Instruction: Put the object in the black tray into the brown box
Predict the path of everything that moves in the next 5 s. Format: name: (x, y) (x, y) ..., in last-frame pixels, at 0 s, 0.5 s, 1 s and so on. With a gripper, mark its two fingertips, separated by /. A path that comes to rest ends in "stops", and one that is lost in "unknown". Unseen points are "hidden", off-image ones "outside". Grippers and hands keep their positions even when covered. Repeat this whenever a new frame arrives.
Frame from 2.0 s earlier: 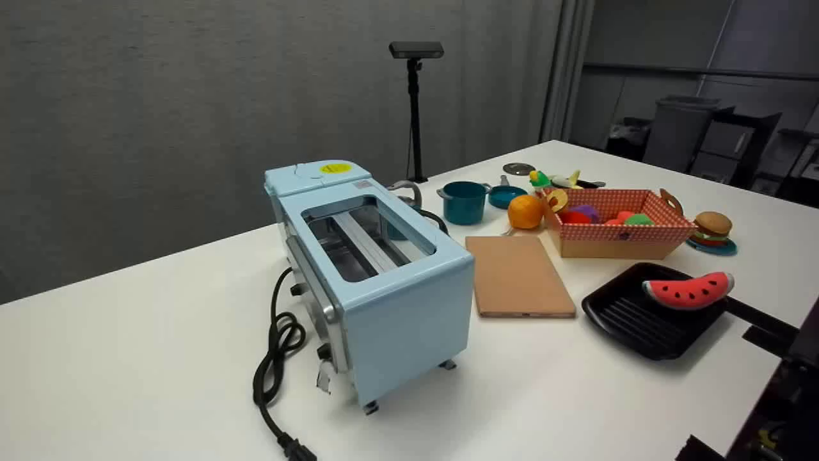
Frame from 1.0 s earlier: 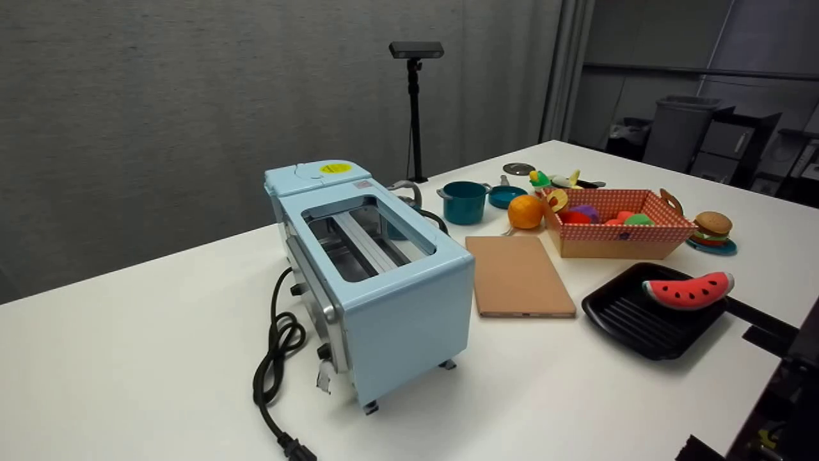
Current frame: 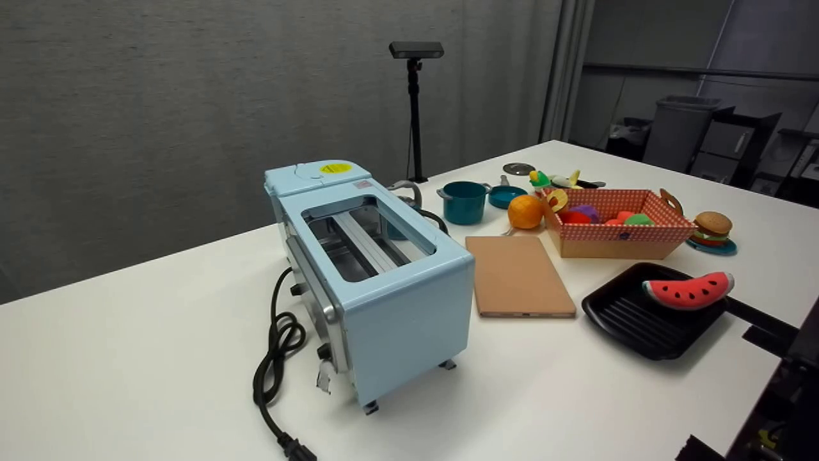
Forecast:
gripper: outside outside outside outside outside (812, 112)/outside (737, 128)/(743, 148) (709, 151)/(713, 173) (707, 182)/(714, 205) (706, 194)/(716, 218) (706, 198)/(715, 221)

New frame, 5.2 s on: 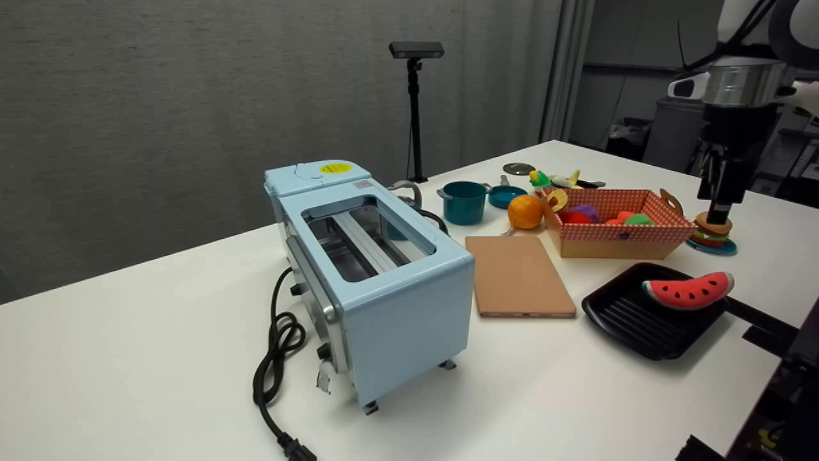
watermelon slice plush toy: (688, 292) (688, 292) (688, 292) (689, 292) (691, 295) (692, 280) (694, 265) (678, 212) (663, 158) (641, 144) (605, 207)
gripper: (706, 199)/(716, 222) (698, 199)/(706, 222) (668, 231)/(672, 253) (663, 267)/(669, 291) (674, 289)/(680, 310) (683, 293)/(685, 298) (678, 266)/(678, 269) (662, 191)/(662, 193) (649, 131)/(648, 132) (633, 123)/(631, 124) (622, 146)/(614, 152)

